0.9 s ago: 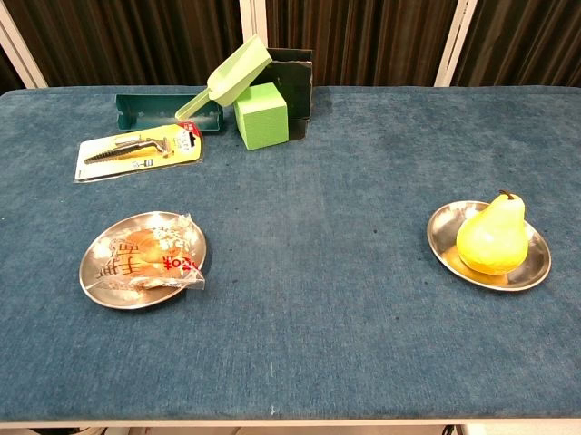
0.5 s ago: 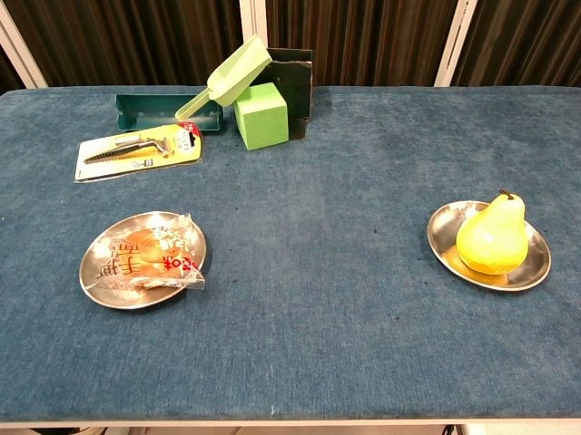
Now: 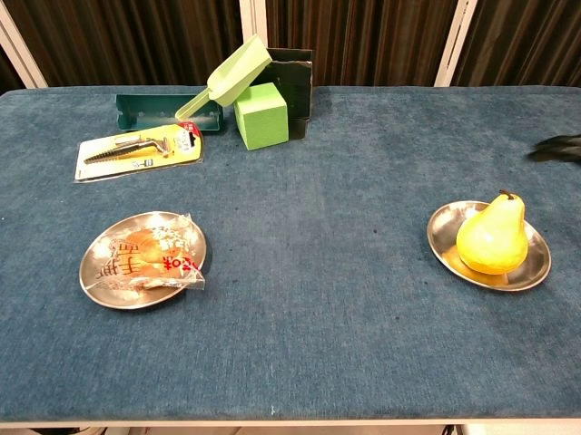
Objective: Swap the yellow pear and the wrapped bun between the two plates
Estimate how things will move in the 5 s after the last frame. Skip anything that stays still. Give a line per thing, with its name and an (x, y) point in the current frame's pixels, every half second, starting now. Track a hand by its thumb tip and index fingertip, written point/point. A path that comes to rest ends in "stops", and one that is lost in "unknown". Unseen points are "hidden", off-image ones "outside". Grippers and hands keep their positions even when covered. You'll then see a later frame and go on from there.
yellow pear: (492, 237) (490, 235) (471, 192) (339, 182) (318, 175) stops
plastic-wrapped bun: (148, 256) (148, 256) (148, 256) (148, 256) (148, 256) (148, 256) (148, 256) (152, 256) (193, 233) (327, 263) (358, 276)
left robot hand: outside outside outside outside outside outside (123, 316)/(165, 189) (143, 300)/(172, 213) (194, 260)/(203, 197) (324, 292)/(335, 225) (335, 298)/(371, 166)
right robot hand: (579, 258)/(528, 157) (496, 274)/(451, 195) (478, 232)/(442, 176) (347, 215)/(321, 161) (347, 210)/(311, 126) (499, 211)/(462, 82) outside outside outside outside outside

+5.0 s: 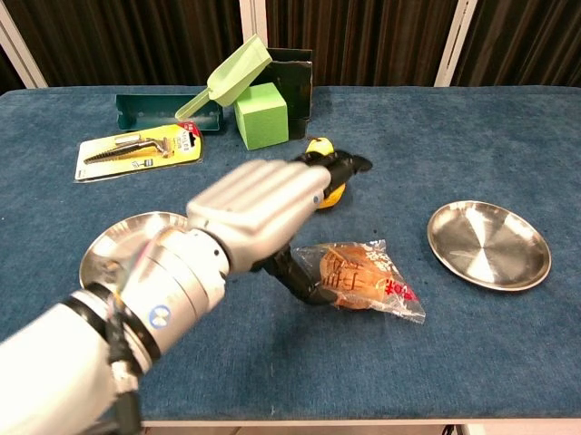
yellow pear: (318, 177) (318, 177) (318, 177) (317, 177) (320, 160) (194, 194) (145, 230) (139, 233) stops
plastic-wrapped bun: (358, 276) (356, 276) (356, 276) (356, 276) (356, 276) (356, 276) (356, 276) (356, 276) (353, 276) (344, 275) (408, 204)
left robot hand: (335, 298)/(371, 166) (319, 171)/(330, 43) (330, 216)/(336, 119) (337, 202)/(333, 143) (345, 183)/(334, 130) (212, 224)/(214, 168) (144, 259)/(158, 190) (61, 244)/(95, 119) outside outside outside
right robot hand: outside outside outside outside outside outside outside (579, 261)/(518, 155) (447, 302)/(385, 193) (343, 329)/(290, 242) (410, 235)/(367, 163)

